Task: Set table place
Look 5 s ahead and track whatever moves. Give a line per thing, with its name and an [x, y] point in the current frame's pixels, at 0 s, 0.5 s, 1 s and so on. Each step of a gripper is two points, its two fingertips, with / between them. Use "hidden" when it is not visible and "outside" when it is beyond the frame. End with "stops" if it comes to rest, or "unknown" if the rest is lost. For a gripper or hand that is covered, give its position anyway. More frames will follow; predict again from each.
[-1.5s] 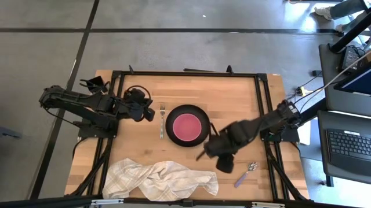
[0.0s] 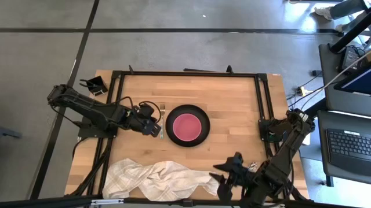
robot's left gripper: [156, 119]/[157, 119] [152, 124]/[153, 126] [146, 119]/[147, 120] [146, 118]/[147, 120] stops
robot's right gripper: [210, 174]/[214, 168] [209, 161]/[212, 157] [210, 175]/[214, 172] [228, 173]/[234, 173] [224, 179]/[229, 176] [224, 182]/[229, 179] [241, 180]/[247, 178] [244, 184]/[251, 183] [243, 176]/[250, 176] [249, 179]/[251, 172] [252, 182]/[248, 175]

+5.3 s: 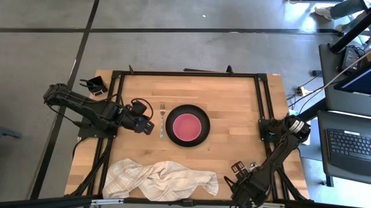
spoon with purple handle: [246, 174] [246, 174] [246, 174] hidden hidden hidden hidden hidden hidden hidden [180, 121]
robot's left gripper: [149, 118]/[150, 119] [151, 120]/[152, 121] [151, 122]/[152, 122] [151, 122]/[151, 123] [151, 121]/[151, 122] [151, 121]/[151, 122] [151, 121]/[151, 122] [151, 122]/[151, 122] [150, 124]/[151, 125] [145, 122]/[145, 122] [139, 113]/[140, 113]
robot's right gripper: [248, 186]/[244, 180] [250, 178]/[247, 172] [248, 177]/[245, 171] [248, 177]/[245, 170] [247, 177]/[244, 171] [247, 176]/[245, 171] [241, 175]/[241, 173] [228, 175]/[228, 173] [199, 147]/[199, 146] [178, 123]/[179, 122] [176, 123]/[177, 122]

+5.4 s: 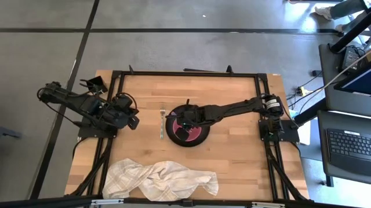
robot's right gripper: [181, 124]/[182, 123] [185, 125]/[186, 124] [183, 124]/[184, 122] [181, 124]/[183, 122] [180, 120]/[181, 118] [180, 121]/[181, 119] [184, 120]/[185, 118] [194, 122]/[195, 119] [206, 115]/[207, 111] [200, 122]/[199, 118] [191, 113]/[190, 109]

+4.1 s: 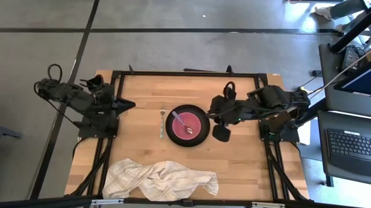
robot's left gripper: [136, 104]/[136, 105] [136, 106]/[136, 107] [134, 107]/[134, 108] [129, 99]/[129, 100] [131, 98]/[131, 99] [133, 98]/[133, 99] [133, 104]/[133, 105] [143, 113]/[143, 113] [146, 114]/[146, 115] stops
robot's right gripper: [207, 117]/[208, 113] [201, 132]/[199, 128] [193, 116]/[192, 112] [204, 110]/[204, 107] [230, 105]/[230, 102] [234, 106]/[234, 103] [231, 107]/[231, 105] [231, 109]/[231, 107] [230, 110]/[230, 108] [228, 112]/[228, 110] [226, 117]/[226, 115]

